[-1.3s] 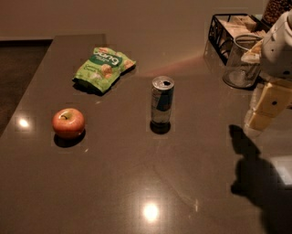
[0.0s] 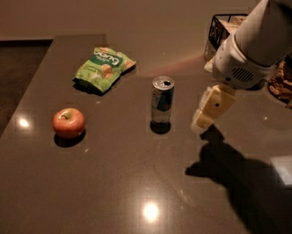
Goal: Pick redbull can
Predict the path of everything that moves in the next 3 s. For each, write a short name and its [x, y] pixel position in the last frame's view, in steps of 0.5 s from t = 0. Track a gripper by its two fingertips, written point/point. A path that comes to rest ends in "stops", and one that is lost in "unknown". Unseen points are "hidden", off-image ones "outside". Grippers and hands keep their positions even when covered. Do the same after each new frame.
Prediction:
blue and silver Red Bull can: [162, 101] [162, 101] [162, 101] [158, 102] [155, 103] [150, 96] [142, 86]
robot gripper: [197, 130]/[197, 115] [170, 131]/[171, 116] [150, 128]/[154, 113] [147, 117]/[151, 104] [144, 106]/[149, 96] [139, 97]/[144, 87] [130, 87]/[136, 77]

